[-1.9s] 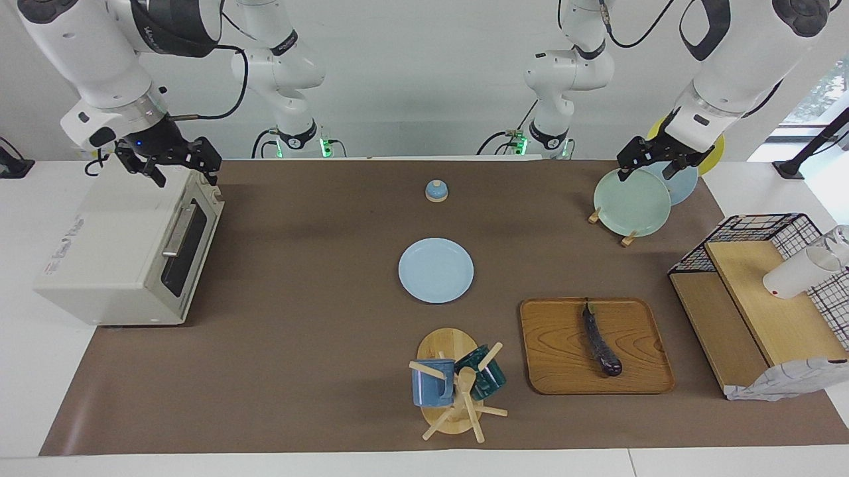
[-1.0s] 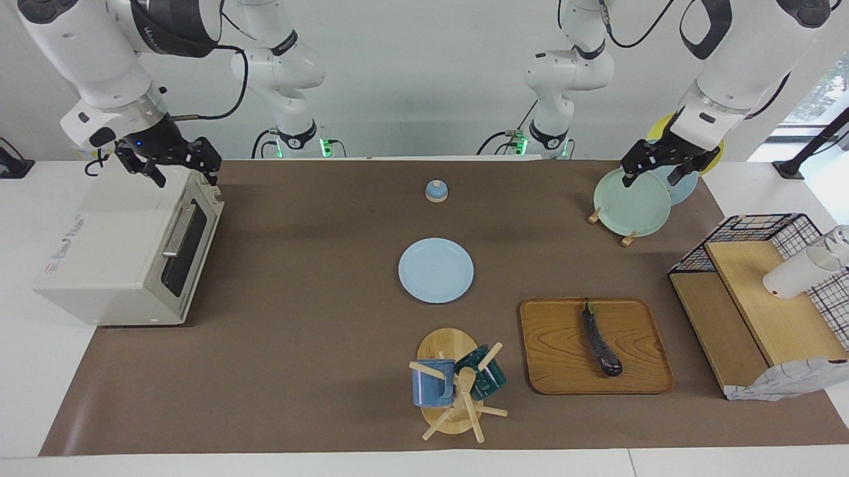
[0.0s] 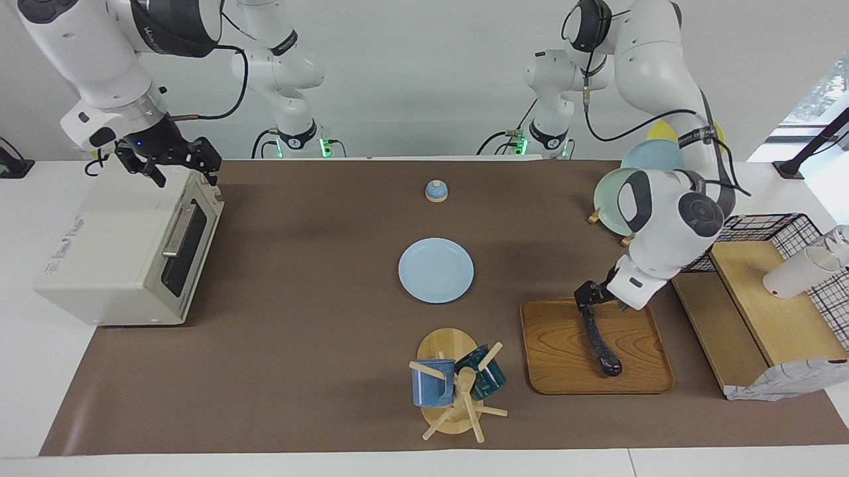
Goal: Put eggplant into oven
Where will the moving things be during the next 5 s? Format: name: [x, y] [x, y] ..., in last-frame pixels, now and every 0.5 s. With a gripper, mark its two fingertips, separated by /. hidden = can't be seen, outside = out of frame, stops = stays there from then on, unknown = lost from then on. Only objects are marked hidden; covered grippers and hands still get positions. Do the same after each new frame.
dark purple eggplant: [601, 343] [601, 344] [599, 341] [596, 310] [501, 258] [444, 260] [440, 268] [427, 268] stops
oven door with glass window: [184, 248] [184, 248] [184, 248] [184, 248] [188, 249] [217, 257] [229, 268] stops
robot's left gripper: [584, 309]/[622, 308] [577, 332]/[612, 331] [579, 334]/[594, 334] [585, 307]/[594, 306] [487, 239]/[497, 239] [430, 248]/[439, 248] [429, 258]/[440, 258] [481, 255]/[519, 253] [578, 258]/[616, 257] [610, 228]/[650, 227] [622, 179]/[665, 177]
robot's right gripper: [164, 184]/[212, 183] [167, 188]/[207, 188] [194, 210]/[195, 210] [182, 212]/[182, 212] [188, 217]/[189, 217] [252, 255]/[253, 255] [276, 274]/[277, 274] [317, 272]/[317, 272] [405, 246]/[406, 246] [467, 242]/[479, 241] [461, 253]/[473, 251]

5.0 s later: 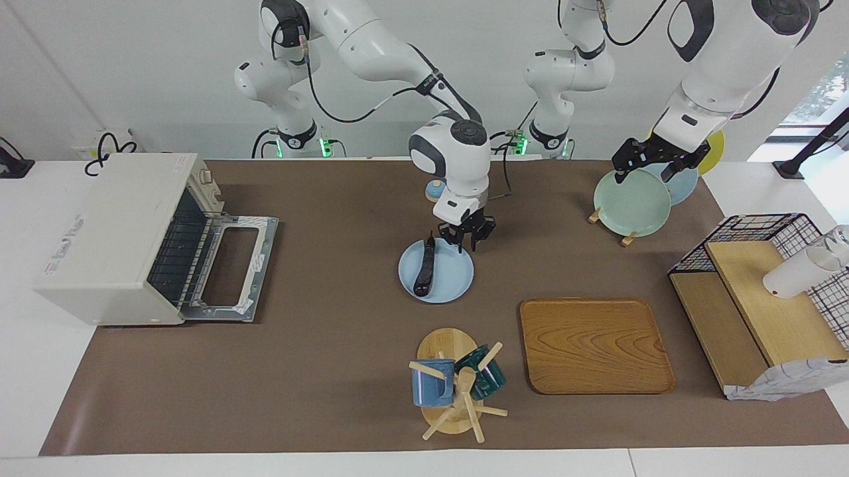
dark purple eggplant: [424, 268] [426, 267] [419, 262] [361, 261] [285, 253] [185, 247] [172, 251] [182, 253] stops
light blue plate: [435, 270] [435, 270] [426, 264] [371, 264] [297, 255] [200, 245] [185, 249] stops
robot's right gripper: [460, 253]/[472, 251] [455, 252]/[467, 250] [457, 252]/[460, 251] [430, 250]/[431, 250] [330, 241]/[331, 241] [237, 230]/[239, 230] [223, 237]/[224, 237] [218, 237]/[229, 235] [262, 245]/[262, 245] [271, 267]/[271, 267] [269, 267]/[269, 267]

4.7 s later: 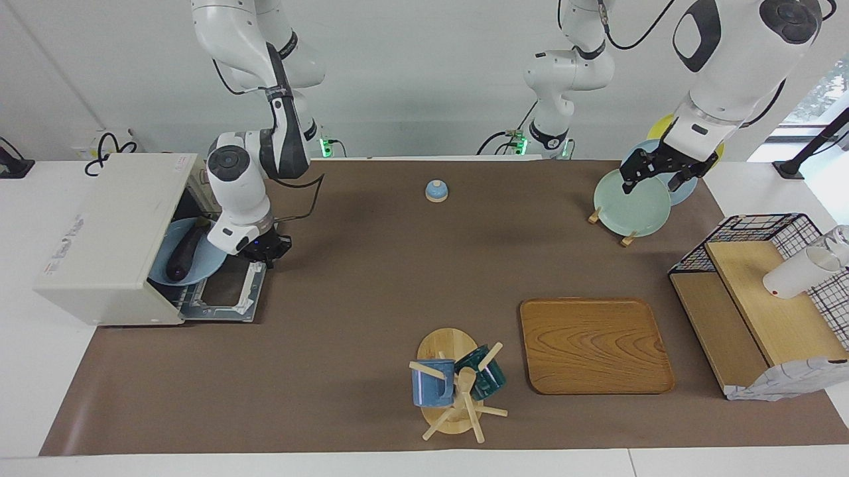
dark purple eggplant: [184, 252] [186, 252] [186, 252] [177, 249] [161, 250] [154, 250] hidden hidden hidden hidden hidden
light blue plate: [186, 252] [186, 252] [185, 252] [179, 249] [163, 250] stops
oven door with glass window: [229, 268] [229, 268] [229, 267] [223, 261] [195, 250] [184, 248] stops
robot's right gripper: [269, 267]/[269, 267] [269, 267]/[270, 267] [271, 271]/[272, 271] [262, 260]/[262, 260] [211, 234]/[211, 234] [165, 202]/[175, 200] [147, 182]/[195, 178] [143, 182]/[195, 178] stops

